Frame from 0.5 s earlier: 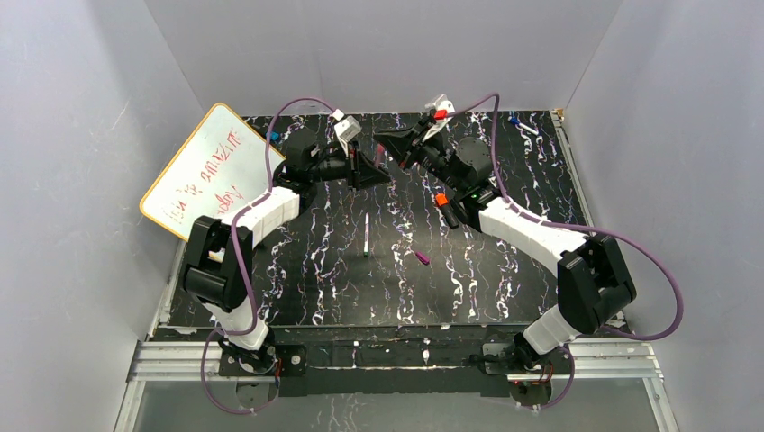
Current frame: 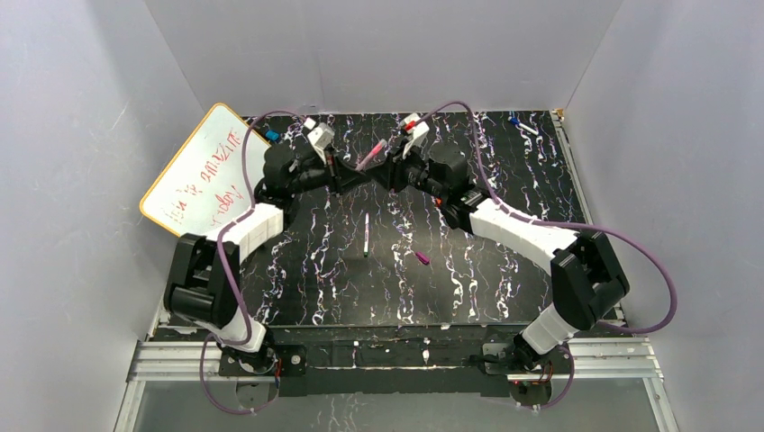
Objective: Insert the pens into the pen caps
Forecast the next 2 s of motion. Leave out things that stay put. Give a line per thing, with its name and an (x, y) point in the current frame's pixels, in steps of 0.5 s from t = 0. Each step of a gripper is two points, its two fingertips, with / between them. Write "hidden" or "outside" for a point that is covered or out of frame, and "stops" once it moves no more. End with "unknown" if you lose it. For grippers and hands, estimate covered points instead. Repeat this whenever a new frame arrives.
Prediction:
pink pen: (370, 156) (353, 180) (332, 207) (333, 219) hidden
robot's left gripper: (371, 174)/(373, 176) (362, 202)/(364, 204) (331, 233)/(334, 233) (327, 241)/(330, 242) (321, 233)/(346, 237)
robot's right gripper: (367, 171)/(372, 167) (369, 165)/(387, 156) (405, 146)/(427, 136) (411, 163)/(433, 153) (415, 161)/(439, 150)

